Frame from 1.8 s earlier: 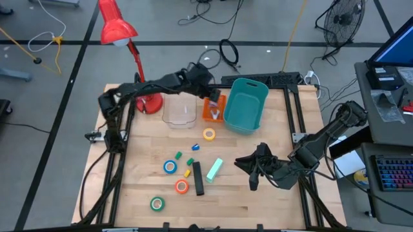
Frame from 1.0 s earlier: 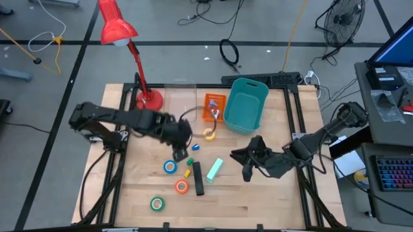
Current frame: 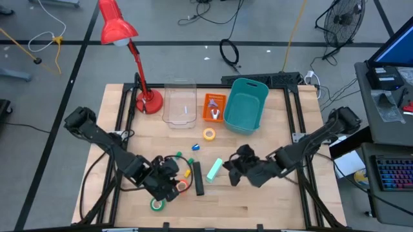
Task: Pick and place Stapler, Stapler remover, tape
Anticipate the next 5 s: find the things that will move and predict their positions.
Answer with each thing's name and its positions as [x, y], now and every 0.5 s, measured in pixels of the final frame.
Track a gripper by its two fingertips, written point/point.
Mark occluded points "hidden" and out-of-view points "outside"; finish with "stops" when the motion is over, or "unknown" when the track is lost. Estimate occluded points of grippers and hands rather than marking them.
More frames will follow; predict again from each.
blue tape roll: hidden hidden [170, 167] [170, 167] [170, 167] hidden hidden hidden hidden hidden [216, 128]
robot's left gripper: [177, 176]/[180, 182] [190, 170]/[192, 176] [204, 165]/[206, 170] [214, 148]/[218, 153] [180, 146]/[185, 151] [169, 169]/[175, 172] [173, 167]/[178, 170] [169, 168]/[174, 171] [171, 167]/[173, 168] [172, 166]/[173, 167] [209, 141]/[210, 141]
robot's right gripper: [223, 164]/[225, 163] [227, 191]/[229, 190] [251, 201]/[251, 201] [257, 198]/[257, 198] [260, 194]/[260, 194] [260, 194]/[260, 194] [259, 196]/[259, 196] [258, 197]/[258, 197] [258, 198]/[258, 197] [258, 197]/[258, 197] [255, 190]/[256, 190]

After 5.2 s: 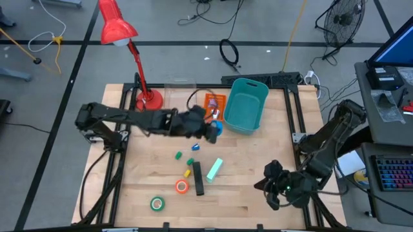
blue tape roll: [216, 128] [225, 120] [234, 111] [236, 110] [230, 117] [232, 116] [232, 121] [233, 126] [235, 125] [236, 125] [243, 114]
robot's left gripper: [219, 128]/[220, 128] [240, 106]/[240, 107] [245, 103]/[246, 104] [237, 105]/[237, 106] [223, 121]/[222, 122] [227, 118]/[227, 119] [228, 128]/[227, 129] [230, 128]/[230, 128] [231, 127]/[231, 127] [231, 127]/[230, 128] [210, 100]/[206, 105]
robot's right gripper: [255, 187]/[255, 186] [252, 178]/[252, 178] [246, 165]/[246, 165] [245, 154]/[245, 154] [243, 134]/[243, 134] [238, 125]/[242, 118] [238, 123]/[242, 117] [235, 124]/[239, 118] [235, 126]/[239, 120] [237, 123]/[238, 122] [249, 115]/[250, 115]

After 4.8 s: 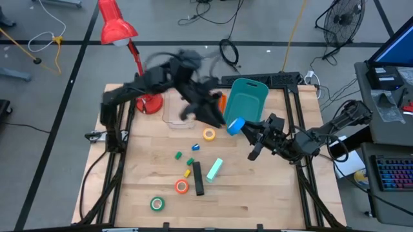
blue tape roll: [236, 126] [252, 101] [248, 85] hidden hidden hidden hidden [245, 125] stops
robot's left gripper: [223, 123]/[218, 126] [194, 102]/[194, 108] [190, 124]/[191, 133] [176, 142]/[176, 151] [173, 141]/[173, 150] [173, 139]/[173, 148] [172, 134]/[173, 143] [173, 123]/[175, 132] [174, 121]/[176, 129] stops
robot's right gripper: [239, 122]/[239, 121] [261, 102]/[262, 101] [251, 85]/[252, 85] [245, 108]/[247, 108] [252, 110]/[253, 110] [252, 110]/[253, 110] [251, 118]/[254, 117] [245, 118]/[250, 116] [243, 118]/[248, 116] [237, 99]/[241, 98] [241, 99]/[243, 96]

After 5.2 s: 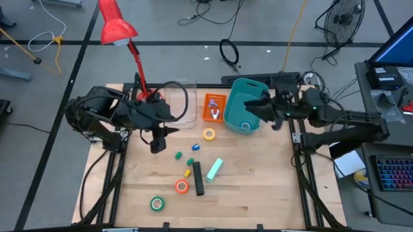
robot's left gripper: [178, 120]/[180, 129] [180, 118]/[182, 127] [181, 118]/[183, 127] [181, 118]/[183, 127] [182, 118]/[184, 127] [183, 118]/[184, 127] [187, 115]/[189, 124] [182, 138]/[176, 147] [147, 127]/[138, 138] [131, 126]/[120, 137] [126, 138]/[115, 148]
robot's right gripper: [246, 108]/[244, 104] [272, 130]/[265, 125] [306, 158]/[295, 153] [319, 163]/[308, 158] [324, 161]/[312, 156] [325, 161]/[313, 156] [324, 161]/[313, 156] [322, 161]/[311, 156] [321, 162]/[310, 156] [321, 161]/[310, 156] [317, 161]/[306, 155]

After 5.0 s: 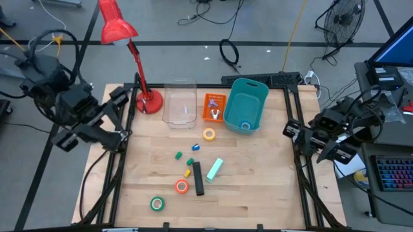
robot's left gripper: [126, 138]/[115, 148] [91, 155]/[76, 165] [94, 153]/[80, 164] [138, 121]/[134, 132] [149, 110]/[151, 119] [160, 114]/[164, 120] [160, 124]/[165, 129] [167, 145]/[172, 149] [172, 165]/[176, 169] [178, 175]/[182, 180] [168, 188]/[172, 193]
robot's right gripper: [317, 161]/[306, 155] [312, 161]/[301, 156] [308, 161]/[298, 156] [272, 149]/[266, 144] [255, 130]/[254, 126] [250, 126]/[252, 124] [246, 136]/[249, 133] [245, 158]/[248, 156] [249, 168]/[250, 165] [241, 167]/[241, 164] [237, 166]/[237, 164]

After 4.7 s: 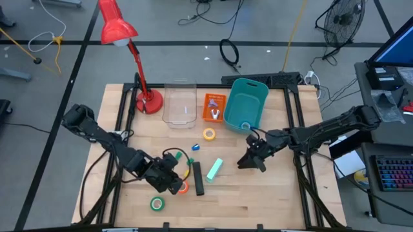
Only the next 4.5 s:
green tape roll: [157, 204] [157, 204] [157, 203] [156, 202] [155, 200] [154, 198] [154, 197] [154, 197] [197, 162] [205, 145]
robot's left gripper: [178, 176]/[182, 180] [160, 197]/[163, 202] [153, 199]/[157, 205] [151, 192]/[155, 197] [147, 190]/[152, 196] [147, 191]/[151, 196] [146, 191]/[150, 195] [152, 198]/[153, 199] [182, 172]/[183, 173] [207, 138]/[208, 139]
robot's right gripper: [238, 167]/[238, 164] [237, 166]/[237, 163] [237, 165]/[236, 162] [237, 165]/[236, 162] [237, 165]/[236, 162] [237, 165]/[236, 162] [237, 165]/[236, 162] [236, 164]/[236, 161] [234, 161]/[234, 158] [236, 156]/[233, 153]

